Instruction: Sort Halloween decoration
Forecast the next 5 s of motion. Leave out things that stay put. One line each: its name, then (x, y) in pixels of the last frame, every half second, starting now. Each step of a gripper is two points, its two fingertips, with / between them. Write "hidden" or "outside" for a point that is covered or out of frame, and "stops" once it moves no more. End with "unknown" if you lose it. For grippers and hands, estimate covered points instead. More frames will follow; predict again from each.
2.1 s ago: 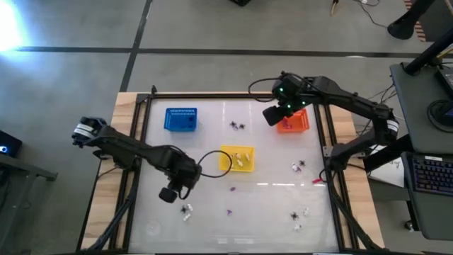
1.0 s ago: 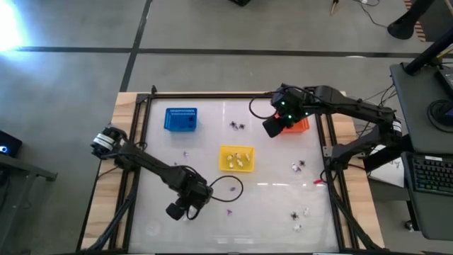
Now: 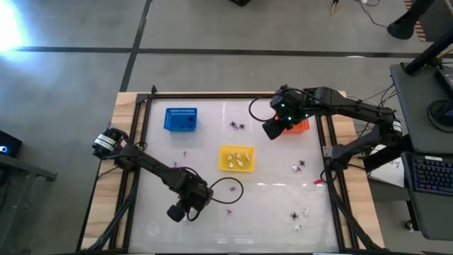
robot's left gripper: (192, 206)/(189, 209) (192, 207)/(189, 210) (191, 208)/(189, 210) (191, 209)/(191, 209) (194, 208)/(194, 208) (215, 181)/(215, 181) (225, 161)/(225, 161) (227, 158)/(227, 158) (229, 153)/(227, 157) (220, 145)/(218, 150) (205, 135)/(204, 141)
robot's right gripper: (268, 130)/(271, 128) (268, 130)/(271, 128) (268, 130)/(271, 128) (268, 130)/(271, 128) (268, 130)/(271, 128) (268, 133)/(271, 131) (268, 133)/(271, 131) (268, 131)/(271, 128) (274, 138)/(277, 135) (265, 159)/(266, 155) (249, 175)/(249, 171)

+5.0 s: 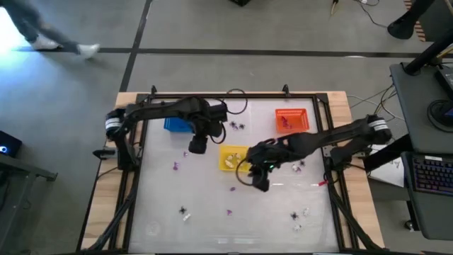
robot's left gripper: (205, 135)/(204, 141) (196, 125)/(195, 131) (188, 122)/(188, 129) (189, 123)/(189, 129) (189, 123)/(189, 129) (189, 123)/(189, 129) (186, 127)/(186, 133) (184, 122)/(184, 128) (176, 114)/(177, 120) stops
robot's right gripper: (249, 175)/(249, 171) (243, 191)/(242, 187) (233, 194)/(232, 189) (233, 191)/(233, 186) (233, 187)/(233, 187) (235, 187)/(235, 186) (258, 164)/(259, 164) (279, 139)/(279, 139) (291, 128)/(291, 127) (289, 124)/(289, 124) (289, 120)/(290, 119)

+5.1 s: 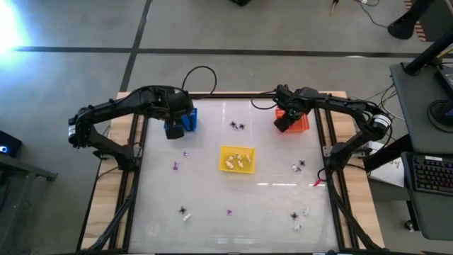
robot's left gripper: (176, 111)/(178, 117) (181, 110)/(183, 117) (205, 107)/(206, 114) (219, 110)/(219, 116) (227, 114)/(228, 119) (230, 113)/(232, 118) (229, 117)/(231, 121) (227, 121)/(230, 126) (228, 121)/(230, 126) (231, 117)/(232, 122) (229, 114)/(230, 120)
robot's right gripper: (289, 120)/(291, 117) (284, 114)/(288, 110) (282, 110)/(286, 107) (283, 111)/(287, 108) stops

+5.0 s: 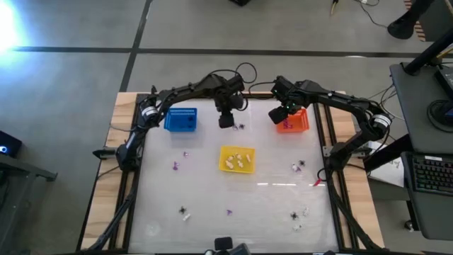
black spider decoration: (242, 126) (242, 126) (242, 126) (242, 126) (242, 126) hidden hidden hidden hidden (231, 131) (231, 131)
robot's left gripper: (229, 114)/(230, 120) (212, 110)/(213, 116) (201, 89)/(203, 95) (189, 77)/(192, 84) (184, 74)/(187, 81) (183, 74)/(186, 81) (183, 74)/(186, 81) (182, 73)/(185, 80) (172, 67)/(177, 74) (167, 66)/(171, 73) (167, 66)/(171, 73)
robot's right gripper: (282, 114)/(287, 111) (263, 120)/(266, 116) (258, 120)/(260, 116) (246, 123)/(248, 119) (242, 127)/(243, 123) (242, 128)/(244, 123) (244, 125)/(244, 125) (242, 119)/(242, 119) (229, 117)/(229, 117) (226, 116)/(227, 116) (227, 126)/(230, 123)

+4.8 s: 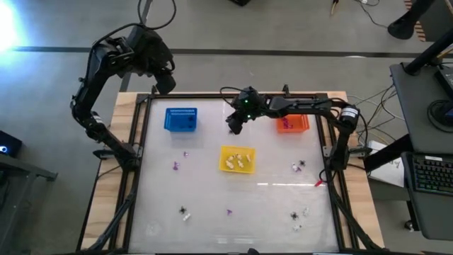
robot's right gripper: (226, 120)/(228, 118) (225, 127)/(227, 123) (227, 132)/(229, 128) (229, 131)/(232, 128) (231, 130)/(234, 127) (233, 130)/(234, 129) (229, 125)/(229, 125) (225, 123)/(225, 123) (209, 113)/(209, 113) (196, 114)/(197, 114) (191, 119)/(191, 119)

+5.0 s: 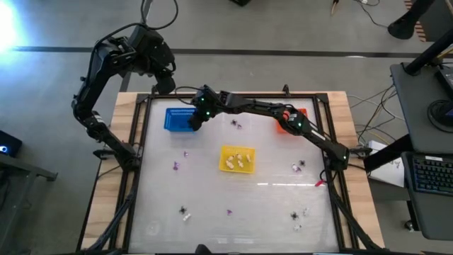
robot's left gripper: (168, 66)/(172, 74) (168, 66)/(172, 74) (168, 66)/(172, 74) (168, 66)/(172, 74) (169, 67)/(173, 74) (168, 80)/(172, 87) (164, 90)/(167, 97) (162, 98)/(165, 105) stops
robot's right gripper: (191, 119)/(191, 119) (191, 119)/(191, 119) (193, 121)/(195, 119) (225, 120)/(227, 117) (239, 123)/(241, 119) (252, 121)/(254, 118) (270, 134)/(274, 130) (287, 150)/(291, 147) (289, 161)/(294, 159) (291, 165)/(295, 163) (292, 168)/(296, 166)

